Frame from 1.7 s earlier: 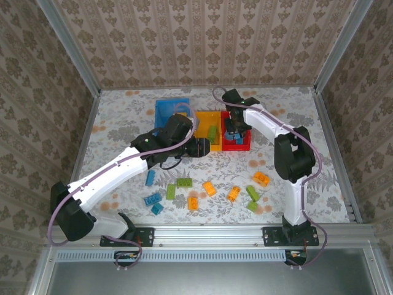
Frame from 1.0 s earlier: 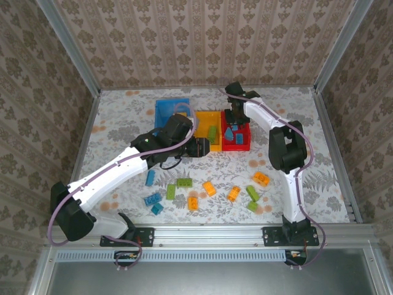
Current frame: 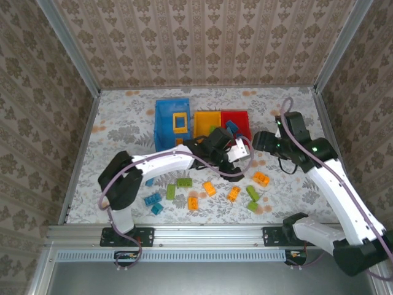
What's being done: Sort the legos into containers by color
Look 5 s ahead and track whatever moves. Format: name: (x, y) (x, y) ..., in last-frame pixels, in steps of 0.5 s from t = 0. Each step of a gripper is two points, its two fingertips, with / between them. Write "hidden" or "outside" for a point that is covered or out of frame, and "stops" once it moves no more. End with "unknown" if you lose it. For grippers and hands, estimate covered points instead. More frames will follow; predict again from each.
large orange brick: (260, 179) (260, 179) (260, 179) (261, 179) (261, 179) (262, 176) (230, 142) (200, 137) (173, 141) stops
robot's left gripper: (237, 161)/(242, 175) (257, 161)/(259, 178) (260, 167)/(259, 184) (263, 169)/(262, 185) (262, 175)/(261, 186) (262, 175)/(262, 182) (232, 143)/(236, 149) (166, 135)/(172, 136) (167, 139)/(174, 140) (167, 140)/(177, 141) (167, 127)/(180, 127)
robot's right gripper: (257, 141)/(275, 145) (268, 160)/(289, 166) (269, 161)/(289, 168) (269, 161)/(289, 168) (269, 161)/(289, 169) (269, 161)/(289, 169) (259, 147)/(277, 152) (214, 147)/(232, 146) (211, 148)/(228, 147) (213, 150)/(231, 149) (222, 158)/(239, 154)

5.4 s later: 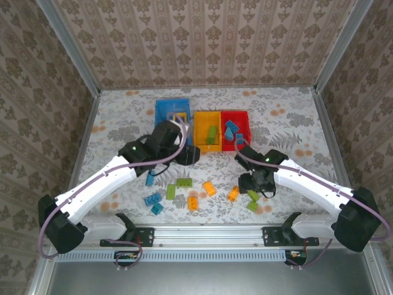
long green brick: (252, 194) (253, 194) (247, 182) (208, 139) (203, 138) (201, 137) (201, 137) (201, 137) (201, 137) (201, 137) hidden
smooth orange brick: (209, 188) (209, 188) (209, 188) (209, 188) (209, 188) (209, 188) (209, 188) (209, 188) (209, 188) (209, 189) (204, 180)
robot's left gripper: (185, 150)/(197, 153) (195, 165)/(206, 169) (193, 158)/(204, 162) (176, 149)/(189, 152) (172, 151)/(184, 153) (162, 155)/(175, 157) (150, 164)/(163, 165) (189, 177)/(201, 176) (204, 189)/(218, 184) (204, 192)/(216, 187) (205, 188)/(211, 186)
robot's right gripper: (245, 189)/(263, 188) (248, 194)/(262, 194) (245, 181)/(249, 181) (205, 136)/(209, 136) (201, 133)/(210, 135) (201, 124)/(210, 125) (206, 156)/(217, 153) (221, 172)/(233, 164) (230, 176)/(243, 167) stops

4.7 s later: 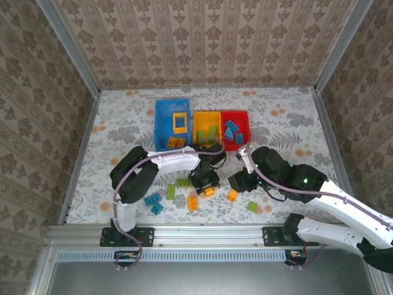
smooth orange brick: (208, 190) (201, 173) (171, 141) hidden (169, 130) (166, 128) (166, 128) (166, 128) (166, 128) hidden (166, 128)
robot's left gripper: (204, 193)/(213, 190) (198, 174)/(204, 172) (165, 128)/(172, 127) (168, 131)/(174, 130) (166, 129)/(177, 129) (141, 128)/(154, 125) (114, 164)/(126, 161) (113, 173)/(125, 170) (128, 171)/(140, 169) (172, 157)/(183, 158) (192, 148)/(202, 149)
robot's right gripper: (231, 178)/(243, 169) (229, 177)/(242, 169) (207, 165)/(221, 158) (205, 161)/(219, 154) (205, 161)/(219, 154) (177, 178)/(190, 169) (144, 182)/(159, 178) (148, 181)/(157, 181) (162, 174)/(166, 173) (219, 143)/(224, 143) (233, 137)/(237, 137)

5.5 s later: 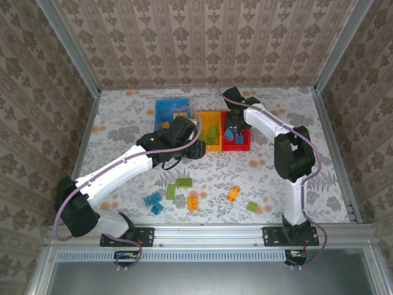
studded orange brick: (233, 194) (233, 194) (233, 194) (233, 194) (233, 194) (233, 194) (233, 194) hidden hidden hidden (166, 125)
robot's left gripper: (191, 147)/(202, 148) (192, 146)/(203, 147) (179, 167)/(192, 169) (179, 179)/(192, 178) (225, 190)/(239, 199) (227, 192)/(238, 200) (219, 187)/(225, 191) (167, 146)/(174, 146) (165, 128)/(171, 128) (164, 131)/(174, 132) (151, 124)/(163, 122)
robot's right gripper: (235, 125)/(239, 125) (234, 123)/(245, 122) (230, 119)/(243, 120) (217, 172)/(231, 166) (259, 157)/(279, 157) (268, 163)/(290, 164) (262, 163)/(282, 163) (224, 160)/(241, 155) (212, 151)/(228, 146) (212, 151)/(229, 146) (193, 177)/(206, 164)

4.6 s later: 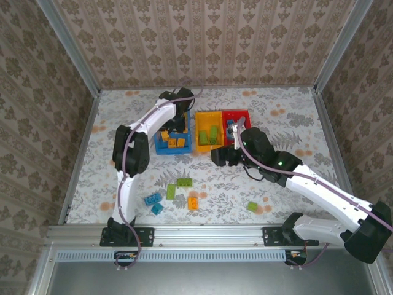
small square blue brick: (157, 209) (157, 209) (157, 209) (157, 209) (156, 208) hidden (158, 202) (161, 197) hidden hidden hidden
robot's left gripper: (164, 130)/(175, 131) (142, 131)/(154, 128) (113, 169)/(125, 163) (111, 174)/(122, 168) (113, 174)/(124, 168) (115, 174)/(125, 169) (119, 176)/(129, 172) (121, 176)/(131, 171) (164, 161)/(174, 159) (193, 145)/(203, 146) (192, 148)/(203, 151)
robot's right gripper: (212, 152)/(229, 147) (186, 189)/(197, 174) (168, 222)/(171, 202) (159, 219)/(161, 204) (154, 213)/(157, 197) (155, 210)/(158, 196) (159, 208)/(161, 198) (162, 206)/(163, 199) (206, 150)/(211, 146) (234, 141)/(239, 140) (232, 139)/(241, 138)

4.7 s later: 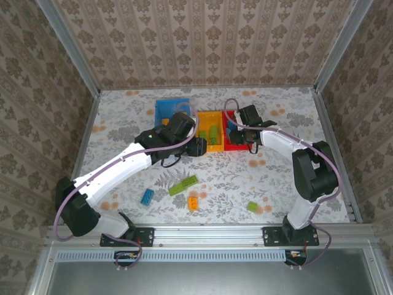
studded green brick: (190, 181) (190, 181) (190, 181) hidden hidden hidden (207, 127) stops
robot's left gripper: (193, 146)/(203, 147) (190, 154)/(202, 158) (186, 174)/(197, 185) (187, 181)/(193, 188) (199, 160)/(203, 164) (206, 116)/(211, 118) (206, 122)/(212, 123) (204, 126)/(213, 126) (197, 118)/(208, 118) (138, 151)/(149, 148) (118, 168)/(130, 164)
robot's right gripper: (233, 138)/(239, 137) (231, 138)/(242, 136) (222, 163)/(236, 155) (224, 170)/(239, 163) (225, 170)/(239, 163) (226, 161)/(242, 155) (226, 161)/(242, 155) (226, 160)/(243, 155) (216, 170)/(231, 161) (171, 205)/(178, 185) (156, 203)/(163, 183)

